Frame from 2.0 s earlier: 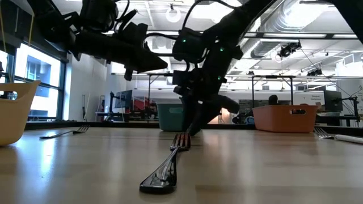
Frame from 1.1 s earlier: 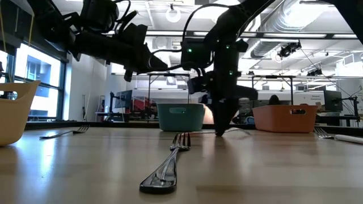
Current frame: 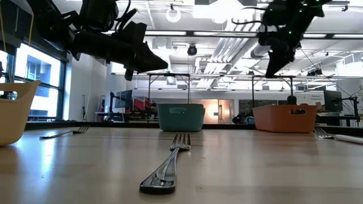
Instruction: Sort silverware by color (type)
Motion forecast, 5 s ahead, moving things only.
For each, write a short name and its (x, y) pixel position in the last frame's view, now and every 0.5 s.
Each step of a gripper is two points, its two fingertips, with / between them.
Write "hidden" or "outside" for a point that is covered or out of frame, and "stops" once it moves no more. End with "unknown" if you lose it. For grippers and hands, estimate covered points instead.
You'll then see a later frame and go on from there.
shiny silver fork: (66, 133) (66, 133) (66, 133) (66, 133) (66, 133) (66, 133) (70, 130) (77, 124) (83, 118) (62, 99) (22, 69)
robot's left gripper: (168, 66)/(168, 65) (169, 63)/(169, 63) (169, 63)/(169, 63) (170, 61)/(170, 60) (155, 66)/(155, 65) (100, 92)/(103, 91) (77, 116)/(85, 118) (75, 136)/(83, 137) (79, 133)/(80, 133) (106, 74)/(106, 74) (16, 30)/(16, 30)
robot's right gripper: (267, 78)/(267, 78) (276, 102)/(276, 102) (276, 119)/(276, 119) (274, 114)/(277, 114) (253, 68)/(253, 68) (246, 53)/(246, 54) (244, 46)/(244, 46) stops

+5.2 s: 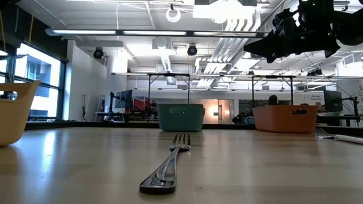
robot's left gripper: outside outside outside (60, 35)/(60, 35) (161, 58)/(161, 58) (203, 66)/(203, 66) (202, 81)/(202, 81) (202, 78)/(202, 78) (202, 75)/(202, 75) stops
robot's right gripper: (244, 49)/(244, 49) (245, 57)/(245, 57) (246, 62)/(246, 62) (247, 61)/(245, 64) (259, 74)/(256, 77) (311, 91)/(311, 92) outside outside outside outside outside

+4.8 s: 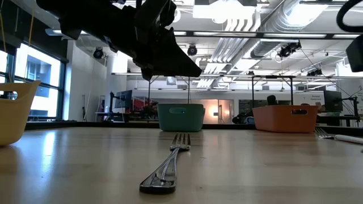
pale metal fork: (362, 151) (362, 151) (348, 90) (284, 82) (282, 90) hidden hidden hidden hidden hidden hidden
robot's left gripper: (200, 73)/(200, 73) (200, 73)/(200, 73) (200, 73)/(200, 73) (200, 73)/(200, 73) (200, 73)/(200, 73) (200, 72)/(200, 72) (200, 74)/(200, 74) (198, 86)/(198, 86) stops
robot's right gripper: outside outside (359, 100)/(359, 100) (283, 76)/(283, 77) (273, 65)/(273, 65) (283, 103)/(284, 103) (278, 106)/(281, 105) (248, 64)/(248, 64) (270, 78)/(270, 78) (288, 93)/(290, 94) (323, 126)/(330, 126)

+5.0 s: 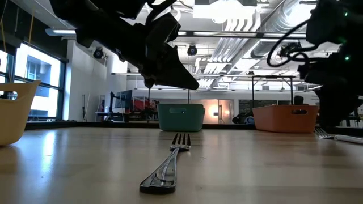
white-handled fork: (341, 137) (337, 137) (313, 134) (270, 123) (227, 111) (193, 101) hidden hidden hidden hidden hidden
robot's left gripper: (198, 87)/(198, 87) (196, 87)/(196, 87) (187, 99)/(187, 99) (181, 106)/(181, 106) (180, 107)/(180, 107) (179, 108)/(179, 108) (179, 107)/(179, 107) (179, 107)/(179, 107) (188, 96)/(188, 96) (187, 84)/(189, 81) (177, 89)/(182, 83)
robot's right gripper: (323, 126)/(330, 126) (325, 143)/(331, 142) (289, 134)/(289, 134) (250, 117)/(250, 117) (208, 81)/(208, 81) (183, 101)/(183, 101) (181, 103)/(186, 105) (193, 77)/(193, 77) (228, 66)/(228, 66) (238, 75)/(238, 75) (238, 75)/(238, 75)

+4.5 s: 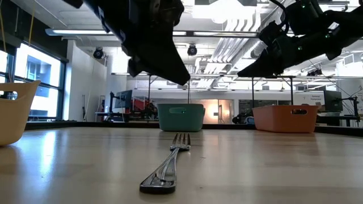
shiny silver fork: (169, 163) (169, 163) (169, 163) (169, 163) (169, 163) (169, 163) (169, 163) (152, 162) (132, 153) (118, 143) (130, 84)
robot's left gripper: (187, 84)/(189, 81) (177, 89)/(182, 83) (177, 90)/(183, 83) (174, 91)/(182, 81) (180, 123)/(194, 108) (179, 139)/(195, 131) (170, 140)/(186, 136) (158, 162)/(172, 162) (136, 160)/(137, 161) (128, 159)/(127, 159) (147, 91)/(147, 91)

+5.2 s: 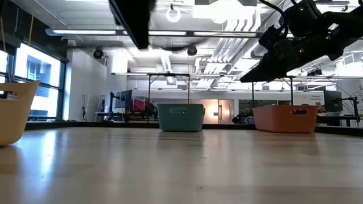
shiny silver fork: (139, 46) hidden (3, 29) hidden hidden hidden hidden hidden hidden hidden hidden
robot's left gripper: (146, 52)/(146, 51) outside outside outside outside outside (97, 21)/(97, 21) (182, 14)/(181, 14) (161, 39)/(161, 39) (136, 34)/(136, 34) (114, 30)/(114, 30)
robot's right gripper: (241, 81)/(241, 81) (241, 81)/(241, 81) (243, 85)/(243, 85) (245, 83)/(244, 83) (245, 83)/(245, 83) (245, 83)/(245, 83) (241, 75)/(241, 75) (255, 74)/(255, 74) (264, 66)/(264, 66) (271, 57)/(271, 57) (278, 56)/(278, 56)

